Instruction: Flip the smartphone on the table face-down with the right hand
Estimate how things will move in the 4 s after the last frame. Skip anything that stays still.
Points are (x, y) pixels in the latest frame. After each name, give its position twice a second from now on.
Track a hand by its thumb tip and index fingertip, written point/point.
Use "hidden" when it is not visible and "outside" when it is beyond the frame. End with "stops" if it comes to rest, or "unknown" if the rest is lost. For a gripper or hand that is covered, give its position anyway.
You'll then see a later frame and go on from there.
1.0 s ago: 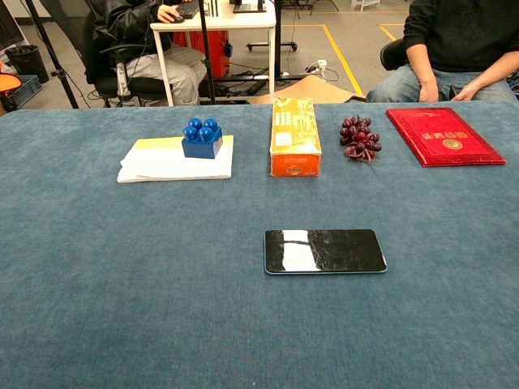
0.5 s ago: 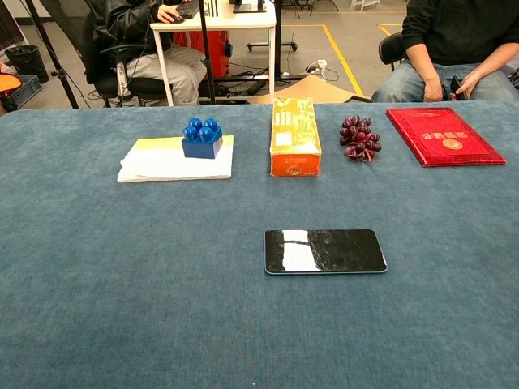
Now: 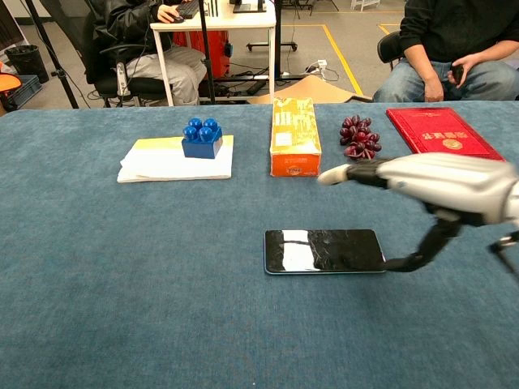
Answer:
light blue smartphone: (324, 252) (324, 252) (324, 250) (322, 246) (317, 246) (310, 240) (310, 223) (310, 229) (310, 229)
five-fingered robot hand: (383, 265)/(319, 180) (328, 271)/(277, 211) (322, 277)/(272, 221) (316, 273)/(271, 227) (309, 264)/(270, 239) (311, 239)/(279, 233) (323, 196)/(300, 185) (327, 163)/(297, 126) (373, 164)/(332, 54)
human hand of person in jeans on the right: (453, 65)/(457, 87) (448, 86)/(457, 97) (443, 88)/(453, 98) (441, 89)/(452, 98) (441, 89)/(452, 98) (442, 89)/(452, 98) (442, 89)/(452, 98) (442, 89)/(452, 98) outside

